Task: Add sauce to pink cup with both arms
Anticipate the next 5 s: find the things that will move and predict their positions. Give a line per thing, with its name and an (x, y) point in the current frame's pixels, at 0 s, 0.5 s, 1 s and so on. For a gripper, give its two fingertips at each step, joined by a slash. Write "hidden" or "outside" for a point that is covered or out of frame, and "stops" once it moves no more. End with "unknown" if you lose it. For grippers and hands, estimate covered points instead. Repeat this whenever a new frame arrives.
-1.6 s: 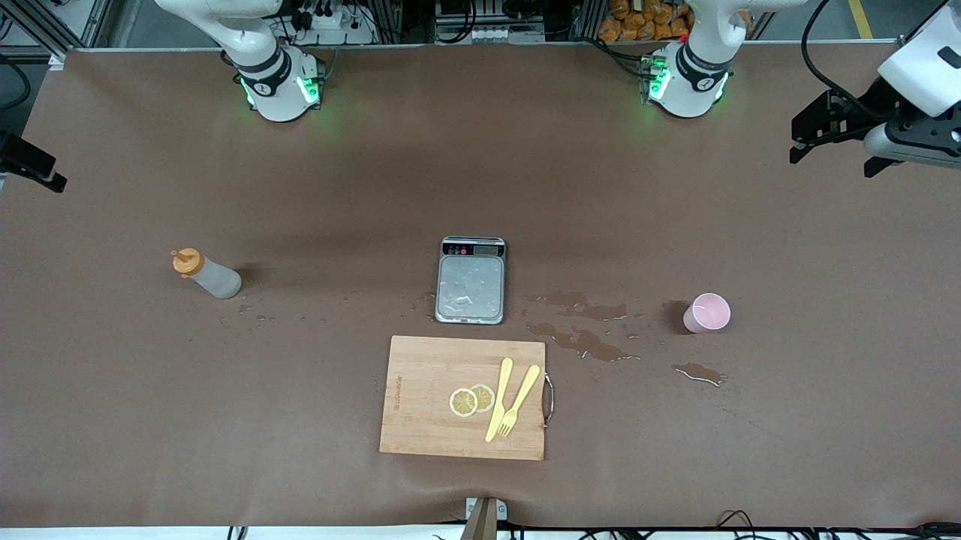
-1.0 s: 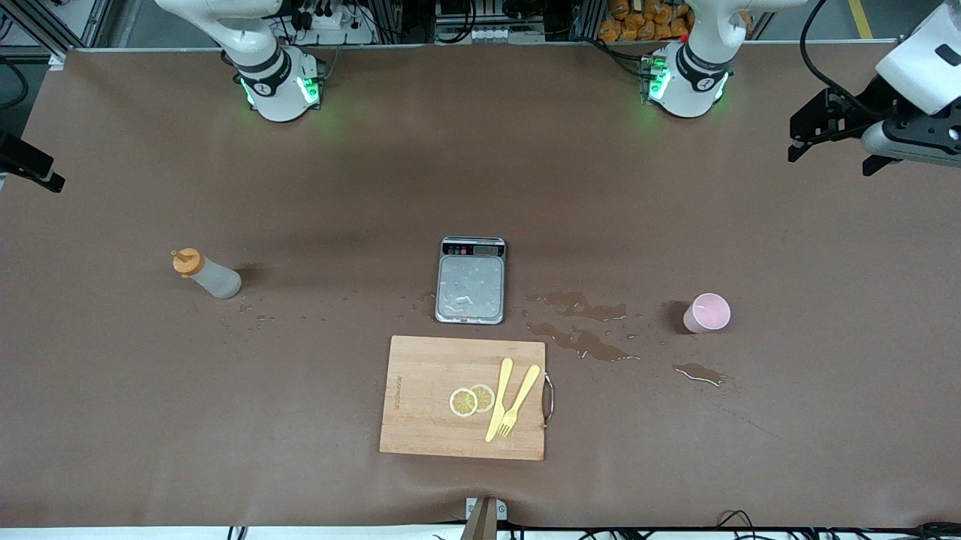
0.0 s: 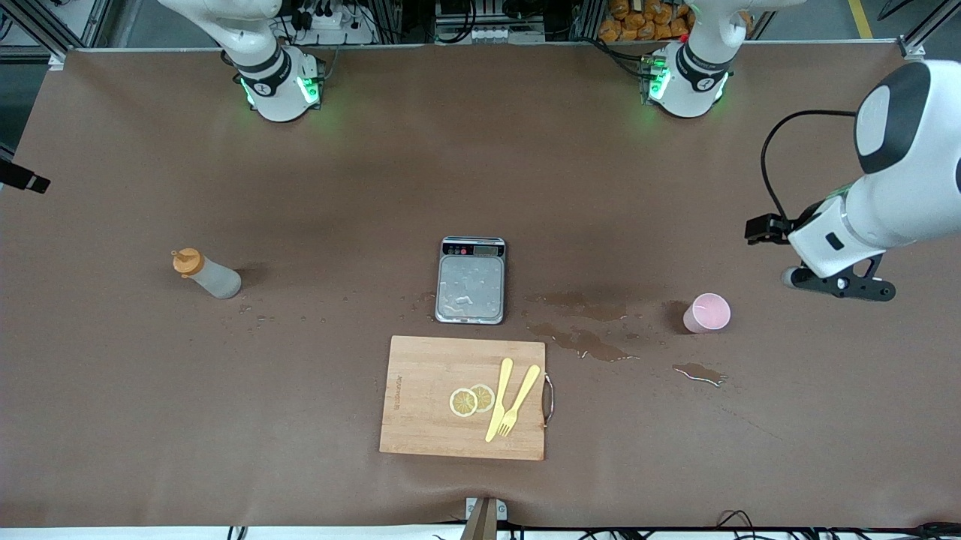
pink cup: (706, 314) (706, 314) (706, 314) (706, 314) (706, 314) (706, 314) (706, 314) (708, 314) (703, 312) (627, 289) (524, 267)
robot's left gripper: (753, 239)/(808, 248) (801, 257)/(856, 261) (786, 264)/(838, 269) (726, 299)/(773, 307) (713, 313)/(756, 319) (710, 318)/(750, 324) (703, 314)/(739, 319) (716, 315)/(721, 316) (722, 323)/(725, 324) (645, 297)/(647, 297) (520, 258)/(523, 258)
robot's right gripper: outside/(46, 186) (5, 167)/(43, 201) (43, 172)/(60, 217) (61, 187)/(66, 235) (72, 203)/(67, 252) (98, 224)/(92, 271) (122, 235)/(117, 280) (150, 237)/(143, 277) (162, 242)/(155, 282) (177, 246)/(169, 285) (191, 254)/(184, 291)

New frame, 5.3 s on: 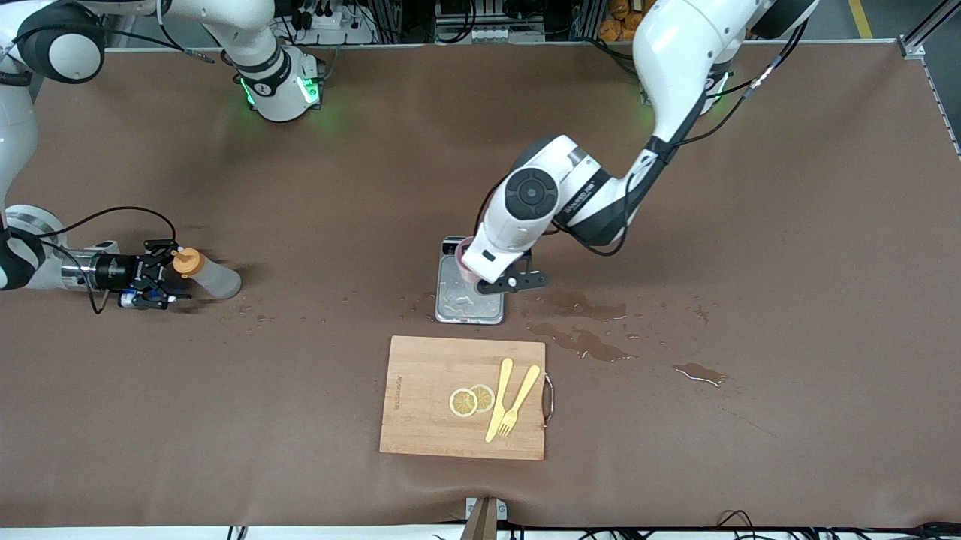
pink cup: (473, 258) (459, 282) stops
orange-capped sauce bottle: (210, 274) (210, 274) (210, 275) (207, 279) (206, 283) (219, 291) (231, 298) (261, 301) (302, 300) (343, 293) (369, 285)
robot's left gripper: (486, 260)/(489, 260) (470, 279)/(472, 279) (466, 290)/(483, 287) (486, 299)/(532, 294) (588, 319)/(640, 317) (677, 333)/(729, 331) (718, 292)/(770, 293) (721, 270)/(772, 272) (724, 221)/(780, 219) (786, 193)/(850, 187) (801, 212)/(861, 203)
robot's right gripper: (196, 257)/(189, 295) (204, 260)/(198, 298) (213, 262)/(208, 296) (216, 268)/(213, 289) (209, 273)/(207, 295) (212, 284)/(209, 308) (237, 287)/(234, 313) (269, 292)/(264, 318) (312, 291)/(306, 316) (351, 279)/(345, 297) (366, 273)/(359, 290)

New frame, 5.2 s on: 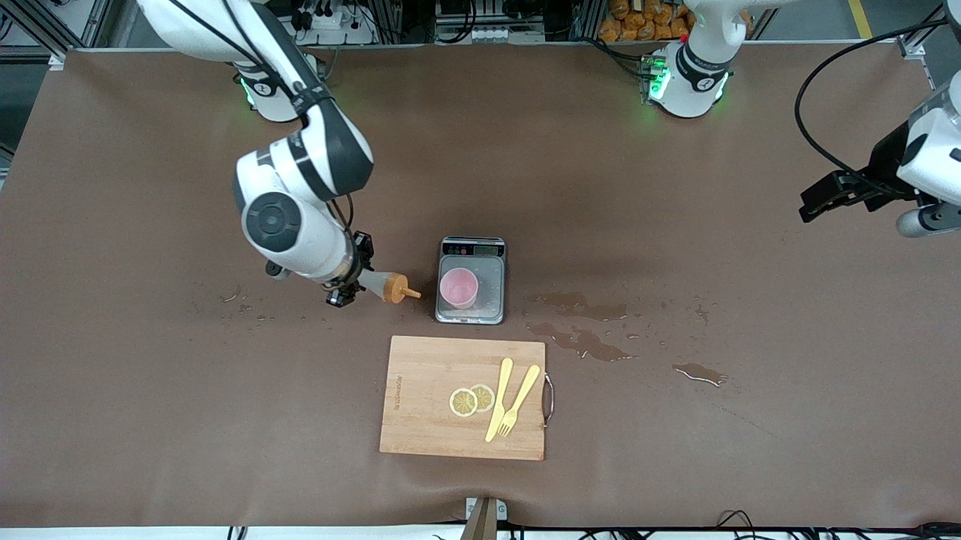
orange-capped sauce bottle: (375, 283) (386, 281) (392, 279) (397, 278) (388, 283) (368, 291) (344, 297) (293, 306) (231, 307) (198, 295) (186, 282)
robot's left gripper: (806, 216)/(865, 206) (822, 212)/(880, 200) (819, 187)/(882, 188) (852, 180)/(918, 190) (809, 180)/(874, 189) (811, 183)/(876, 186) (811, 184)/(875, 186) (812, 183)/(876, 185) (815, 183)/(880, 185) (807, 185)/(870, 184) (804, 184)/(868, 184)
robot's right gripper: (367, 271)/(360, 288) (373, 268)/(367, 284) (372, 261)/(366, 278) (374, 263)/(369, 280) (369, 268)/(364, 284) (358, 278)/(351, 295) (335, 282)/(329, 301) (294, 293)/(291, 312) (235, 294)/(234, 313) (204, 283)/(204, 303) (192, 272)/(192, 290)

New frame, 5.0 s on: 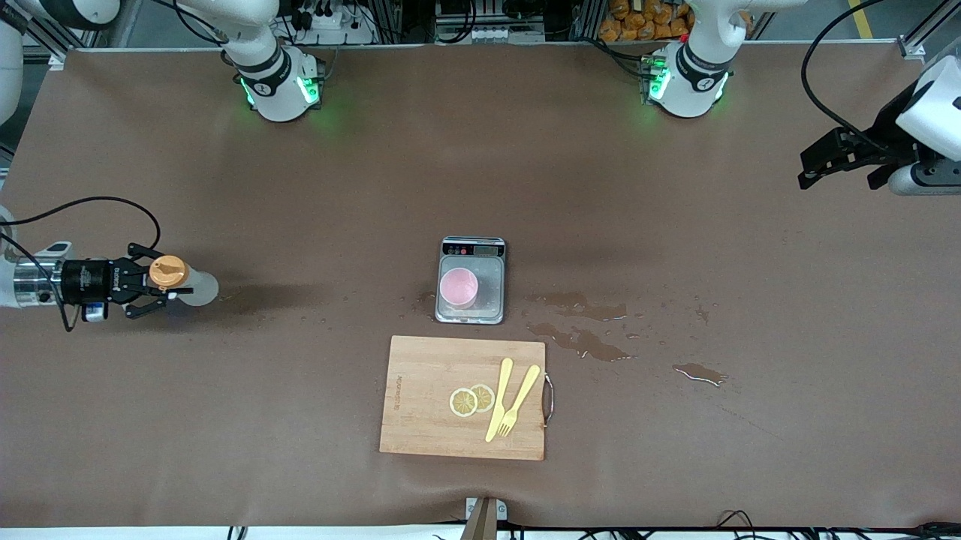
orange-capped sauce bottle: (185, 280) (197, 280) (208, 278) (214, 278) stops
robot's left gripper: (804, 184)/(867, 184) (800, 182)/(862, 182) (791, 176)/(853, 178) (795, 173)/(859, 178) (798, 173)/(862, 177) (800, 173)/(865, 177) (796, 173)/(861, 177) (798, 173)/(863, 177) (802, 173)/(868, 176) (811, 174)/(877, 177) (823, 174)/(892, 175)
robot's right gripper: (193, 272)/(193, 290) (204, 272)/(203, 288) (214, 271)/(213, 286) (222, 270)/(221, 285) (220, 264)/(217, 293) (197, 268)/(194, 306) (151, 257)/(152, 299) (128, 245)/(137, 291) (141, 242)/(157, 286) (146, 229)/(167, 272) (133, 206)/(168, 239)

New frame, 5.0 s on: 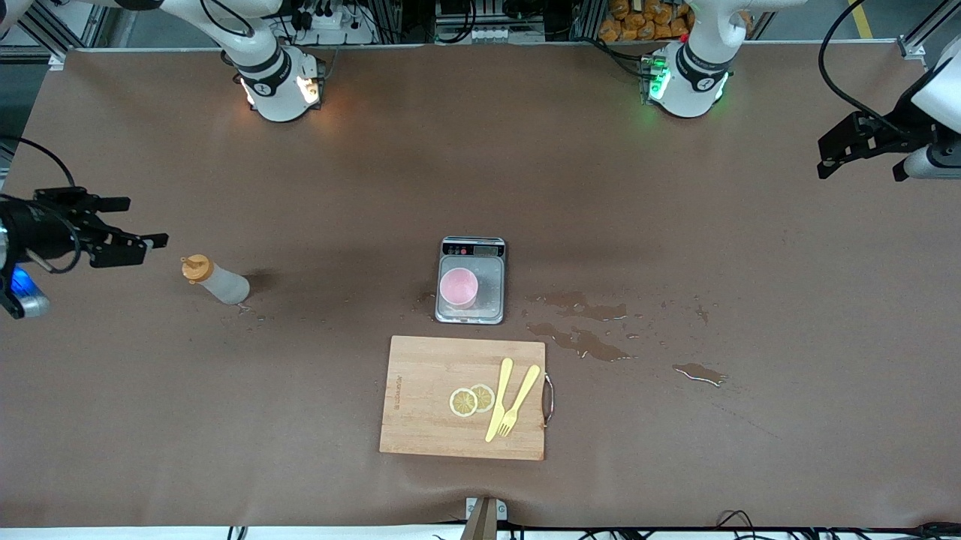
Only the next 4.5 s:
robot's right gripper: (130, 204)/(165, 237) (52, 172)/(97, 194) (13, 151)/(63, 166) (32, 155)/(83, 168) (7, 168)/(66, 179) (5, 174)/(67, 182) (6, 175)/(70, 182) (11, 180)/(76, 182) stops

